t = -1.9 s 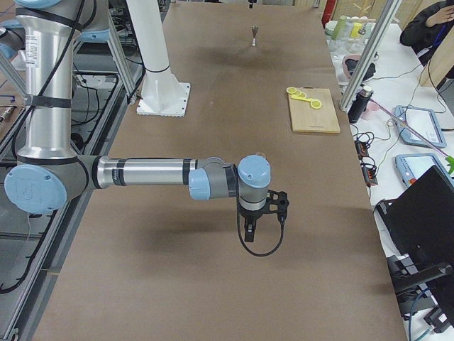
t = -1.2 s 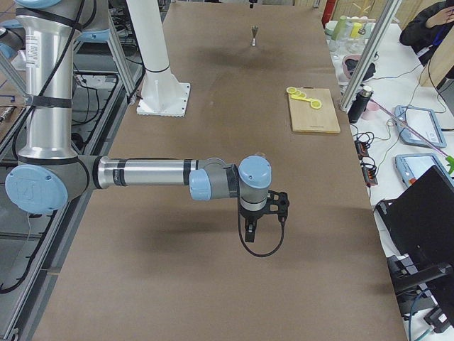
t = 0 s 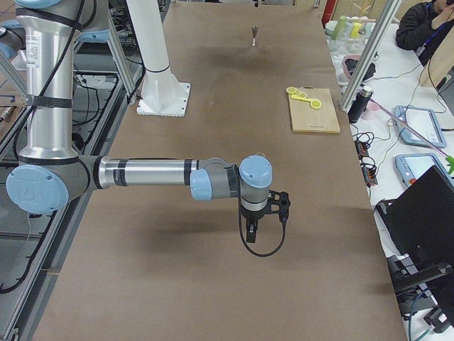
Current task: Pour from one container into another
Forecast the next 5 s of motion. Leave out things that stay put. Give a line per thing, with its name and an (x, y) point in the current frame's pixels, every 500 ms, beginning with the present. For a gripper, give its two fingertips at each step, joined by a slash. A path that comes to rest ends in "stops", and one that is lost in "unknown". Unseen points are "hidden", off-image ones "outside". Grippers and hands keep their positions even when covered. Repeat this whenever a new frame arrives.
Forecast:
robot's left gripper: (264, 2)/(257, 7) (265, 3)/(257, 10) outside/(256, 7) outside/(255, 2) outside/(257, 4) (260, 8)/(255, 14) (261, 12)/(256, 19) (258, 17)/(254, 24) (252, 24)/(248, 31) (253, 22)/(250, 29) (253, 27)/(250, 33)
robot's right gripper: (253, 215)/(251, 239) (256, 215)/(255, 238) (257, 216)/(255, 240) (264, 208)/(264, 232) (278, 187)/(282, 209) (281, 170)/(288, 189) (275, 153)/(288, 169) (258, 144)/(273, 158) (247, 153)/(266, 161) (245, 164)/(264, 168) (242, 164)/(261, 167)

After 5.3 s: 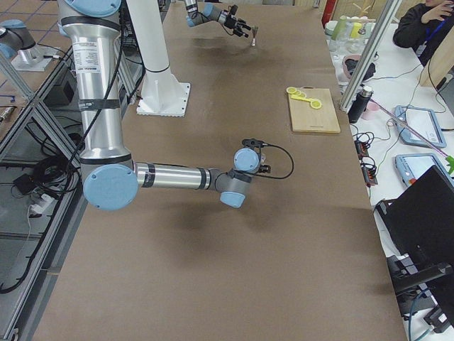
metal jigger: (254, 36) (254, 36) (254, 36) (254, 36) (254, 36) (254, 36) (254, 36) (254, 36) (256, 37) (259, 44) (265, 58)
robot's left gripper: (252, 30)/(249, 36) (252, 33)/(249, 39) (253, 32)/(251, 39) (254, 32)/(254, 38) (254, 32)/(255, 39) (255, 34)/(256, 40) (257, 34)/(258, 39) (258, 36)/(259, 39) (259, 36)/(259, 38) (263, 45)/(263, 47) (268, 61)/(268, 63)
robot's right gripper: (245, 168)/(264, 170) (251, 168)/(270, 171) (250, 165)/(269, 166) (251, 163)/(269, 164) (253, 161)/(271, 162) (254, 161)/(269, 162) (256, 161)/(267, 162) (261, 159)/(271, 160) (269, 152)/(280, 153) (278, 134)/(288, 134) (286, 116)/(297, 116)

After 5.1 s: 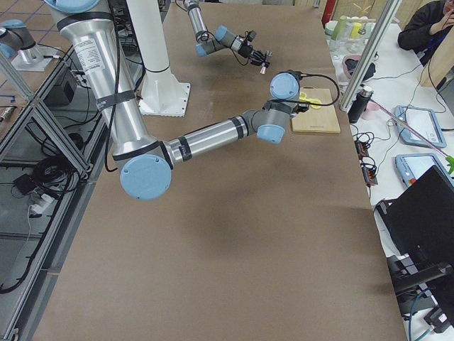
metal jigger: (266, 63) hidden hidden hidden (255, 89) (253, 89) (250, 91) stops
small clear glass cup: hidden hidden hidden (289, 89) (288, 87) (282, 85) (272, 83) (263, 83) (255, 85) (248, 87) (249, 85)
robot's left gripper: (270, 64)/(269, 66) (272, 75)/(271, 77) (272, 84)/(270, 86) (268, 87)/(266, 89) (264, 90)/(261, 91) (256, 94)/(253, 96) (252, 96)/(250, 97) stops
robot's right gripper: (285, 111)/(297, 112) (281, 95)/(293, 95) (280, 91)/(292, 90) (284, 92)/(295, 90) (286, 92)/(297, 89) (278, 87)/(288, 85) (269, 85)/(279, 84) (252, 86)/(262, 86) (242, 86)/(252, 87) (242, 89)/(252, 91) (245, 88)/(255, 90)

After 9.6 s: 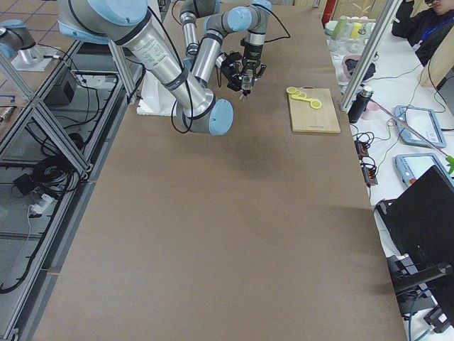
small clear glass cup: (248, 80) (248, 81) (249, 81) (249, 81) (251, 80) (254, 81) (257, 81) (259, 82) (258, 85) (260, 91) (263, 100)
robot's left gripper: (250, 93)/(248, 94) (250, 93)/(248, 94) (251, 92)/(248, 94) (251, 92)/(248, 94) (251, 93)/(248, 94) (251, 93)/(248, 94) (251, 93)/(248, 94) (251, 93)/(248, 94) (251, 93)/(249, 94) (269, 80)/(267, 82) (278, 65)/(276, 67)
robot's right gripper: (242, 85)/(251, 86) (244, 86)/(254, 87) (245, 86)/(254, 87) (244, 86)/(253, 88) (245, 85)/(254, 86) (246, 85)/(255, 87) (251, 85)/(260, 86) (253, 86)/(263, 87) (252, 89)/(263, 89) (253, 96)/(265, 95) (256, 104)/(269, 102)

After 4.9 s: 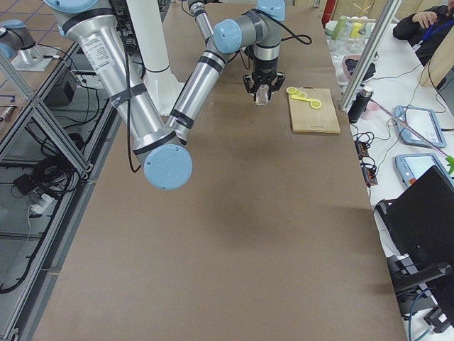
metal jigger: hidden hidden (276, 43) (270, 30) (269, 23) (272, 18) (269, 18) (265, 19) (260, 20) (258, 22) (257, 23)
small clear glass cup: (262, 95) (266, 113) (269, 124) hidden hidden hidden hidden hidden hidden hidden hidden
robot's left gripper: (277, 68)/(275, 70) (283, 57)/(281, 59) (279, 45)/(278, 47) (273, 32)/(271, 33) (272, 21)/(270, 23) (277, 18)/(276, 20) (277, 20)/(277, 22) (275, 19)/(275, 21) (264, 21)/(265, 23) (261, 23)/(261, 24) (260, 24)/(261, 25)
robot's right gripper: (256, 100)/(268, 99) (258, 113)/(270, 112) (265, 133)/(278, 132) (272, 158)/(284, 157) (273, 169)/(285, 168) (280, 172)/(292, 171) (284, 167)/(296, 169) (288, 164)/(299, 167) (290, 157)/(301, 161) (285, 151)/(296, 155) (278, 155)/(289, 157)

